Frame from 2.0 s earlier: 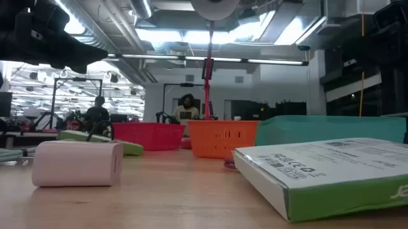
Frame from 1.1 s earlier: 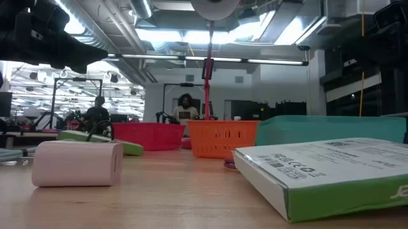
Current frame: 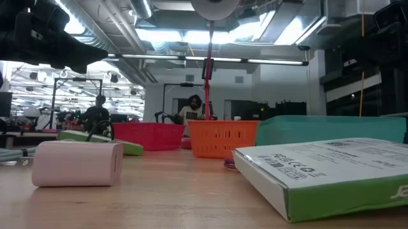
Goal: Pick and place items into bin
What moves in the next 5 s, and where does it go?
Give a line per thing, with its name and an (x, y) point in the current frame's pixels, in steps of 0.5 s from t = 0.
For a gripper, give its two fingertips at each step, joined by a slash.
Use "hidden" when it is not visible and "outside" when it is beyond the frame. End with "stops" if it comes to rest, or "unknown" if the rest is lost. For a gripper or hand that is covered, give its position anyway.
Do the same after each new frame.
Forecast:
robot's left gripper: (107, 56)/(106, 55) (107, 56)/(106, 55) (107, 56)/(106, 55) (107, 56)/(106, 55) (107, 55)/(106, 55) (107, 56)/(106, 55) (107, 56)/(106, 55) (111, 48)/(111, 48) (137, 55)/(137, 55) (150, 64)/(150, 64) (151, 47)/(151, 47)
robot's right gripper: (345, 47)/(345, 47) (345, 47)/(345, 47) (345, 47)/(345, 47) (345, 47)/(345, 47) (345, 47)/(345, 47) (345, 47)/(345, 47) (345, 47)/(345, 47) (331, 50)/(331, 50) (324, 48)/(324, 48) (316, 41)/(316, 41) (312, 50)/(312, 50)

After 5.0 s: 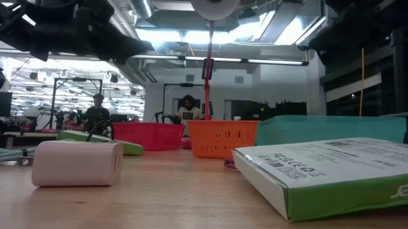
robot's left gripper: (151, 47)/(151, 47) (151, 47)/(151, 47) (151, 49)/(151, 49) (153, 46)/(153, 46) (153, 46)/(153, 46) (153, 39)/(153, 39) stops
robot's right gripper: (312, 50)/(312, 50) (343, 58)/(343, 58) (371, 70)/(371, 70) outside outside outside outside outside outside outside outside

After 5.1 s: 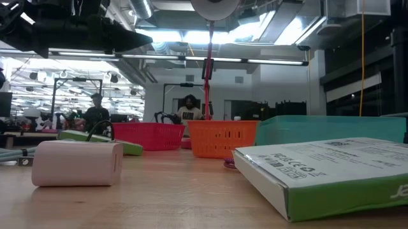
yellow-green charger: hidden hidden hidden hidden hidden hidden (396, 92) (364, 54) (339, 47) (312, 47) (274, 44)
robot's right gripper: outside outside outside outside outside outside (390, 92)/(388, 96) (348, 50)/(347, 55) (332, 59)/(331, 64) (312, 49)/(312, 54) (260, 40)/(258, 45)

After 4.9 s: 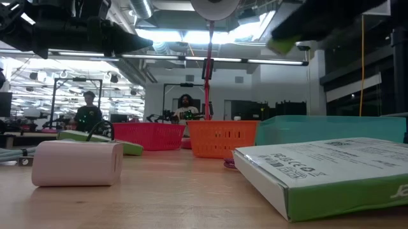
yellow-green charger: (283, 44) (243, 49) (227, 76) (224, 112) (225, 134) hidden hidden hidden hidden hidden hidden
robot's left gripper: (153, 43)/(153, 43) (153, 43)/(153, 43) (153, 45)/(153, 45) (153, 48)/(153, 48) (152, 51)/(152, 51) (152, 51)/(152, 51) (152, 54)/(152, 54) (149, 59)/(149, 59) (144, 68)/(143, 68) (122, 74)/(119, 67) (99, 96)/(97, 85)
robot's right gripper: (270, 41)/(269, 45) (235, 47)/(234, 50) (218, 75)/(218, 77) (214, 112)/(214, 111) (216, 132)/(216, 131) (215, 124)/(216, 123) (230, 79)/(230, 81) (256, 66)/(256, 66) (265, 61)/(265, 61) (265, 62)/(264, 62) (263, 64)/(263, 64)

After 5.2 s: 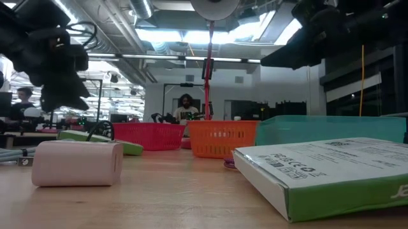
green and white Acer box: (100, 143) (100, 143) (100, 143) (101, 143) (102, 143) (105, 143) (109, 143) (114, 143) (128, 149) stops
robot's left gripper: (86, 110)/(87, 99) (70, 132)/(77, 121) (70, 137)/(78, 126) (71, 138)/(80, 128) (73, 143)/(81, 132) (73, 144)/(81, 133) (77, 147)/(85, 137) (85, 140)/(91, 128) (97, 133)/(102, 122) (100, 131)/(105, 120) (118, 109)/(116, 98)

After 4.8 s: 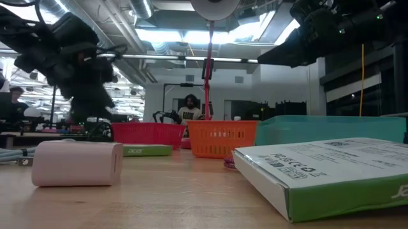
robot's left gripper: (113, 117)/(114, 106) (121, 108)/(118, 99) (120, 96)/(113, 86) (119, 96)/(112, 87) (120, 104)/(117, 96) (116, 116)/(115, 107) (112, 123)/(111, 116) stops
robot's right gripper: (258, 62)/(258, 62) (237, 58)/(237, 58) (188, 79)/(188, 79) (161, 102)/(161, 102) (154, 119)/(154, 119) (139, 112)/(139, 112) (134, 133)/(134, 133) (130, 140)/(130, 140) (135, 146)/(135, 146) (136, 151)/(136, 151) (135, 148)/(135, 148)

